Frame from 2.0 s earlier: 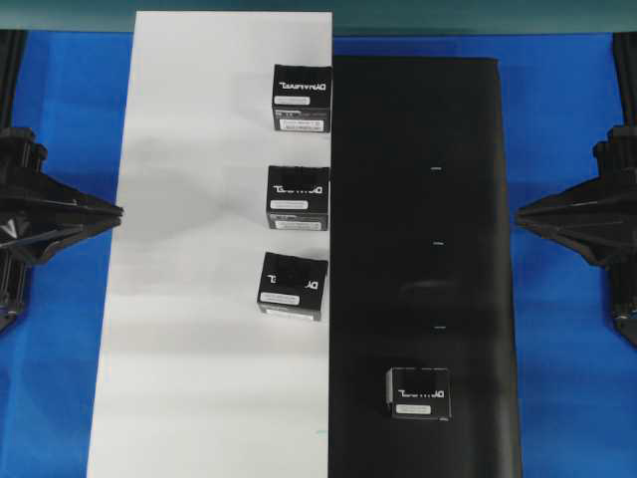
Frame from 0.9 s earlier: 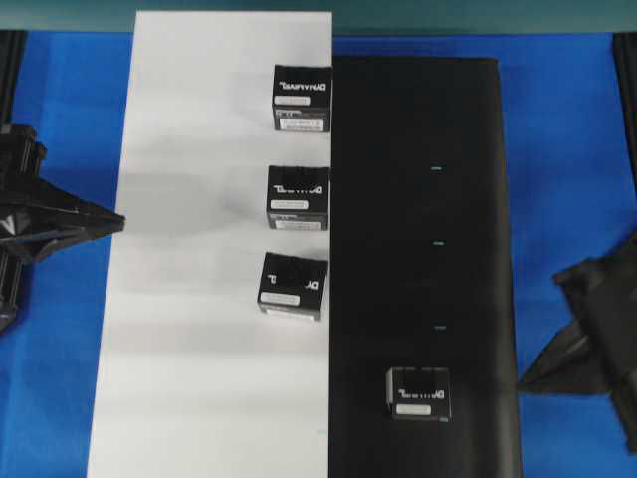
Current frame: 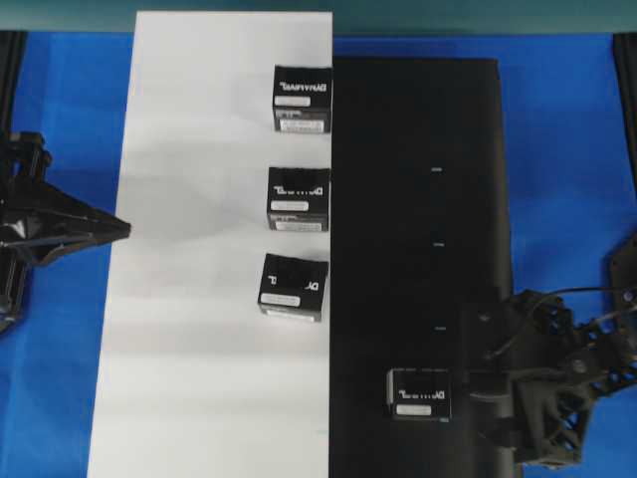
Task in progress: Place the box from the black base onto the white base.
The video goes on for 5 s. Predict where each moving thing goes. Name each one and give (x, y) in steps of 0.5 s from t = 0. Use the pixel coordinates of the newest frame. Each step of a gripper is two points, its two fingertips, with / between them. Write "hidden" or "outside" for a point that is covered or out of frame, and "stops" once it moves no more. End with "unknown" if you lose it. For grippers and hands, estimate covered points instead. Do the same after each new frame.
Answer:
black Dynamixel box: (419, 393) (419, 393) (419, 393) (419, 393) (419, 393) (417, 386) (425, 383) (414, 392) (369, 404) hidden (292, 401)
robot's left gripper: (108, 216)/(108, 216) (107, 227)/(107, 227) (107, 228)/(107, 228) (108, 229)/(108, 229) (107, 227)/(107, 227) (108, 225)/(108, 225) (107, 225)/(107, 225) (107, 226)/(107, 227) (103, 223)/(103, 223) (90, 229)/(90, 229) (82, 228)/(82, 228)
robot's right gripper: (483, 440)/(475, 362) (451, 442)/(446, 366) (439, 427)/(437, 352) (416, 430)/(412, 354) (421, 430)/(416, 356) (423, 417)/(420, 372) (440, 419)/(434, 370) (432, 427)/(428, 377) (368, 443)/(366, 389) (306, 445)/(308, 389) (298, 440)/(303, 391)

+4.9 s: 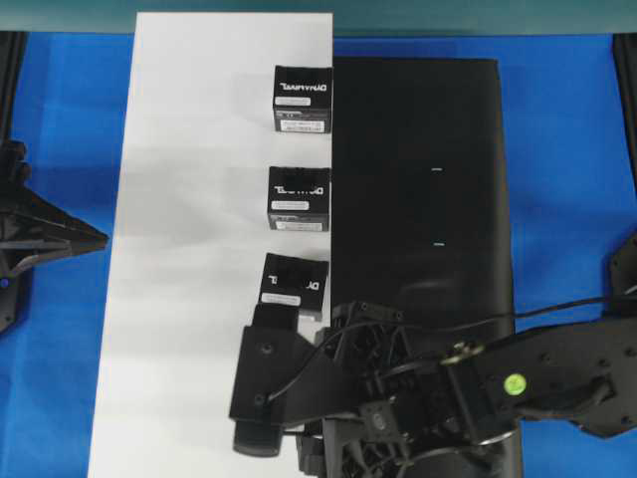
robot's left gripper: (82, 228)/(82, 228) (82, 230)/(82, 230) (80, 229)/(80, 229) (79, 234)/(79, 234) (64, 229)/(64, 229) (65, 233)/(65, 233) (62, 232)/(62, 232) (61, 231)/(61, 231) (61, 231)/(61, 231) (44, 221)/(44, 221) (15, 209)/(15, 209)
robot's right gripper: (297, 444)/(303, 388) (297, 437)/(303, 390) (298, 435)/(303, 388) (293, 458)/(302, 369) (329, 447)/(335, 352) (433, 372)/(426, 279) (555, 277)/(549, 192) (600, 264)/(595, 185) (600, 258)/(599, 180) (605, 250)/(605, 174) (607, 249)/(607, 173)

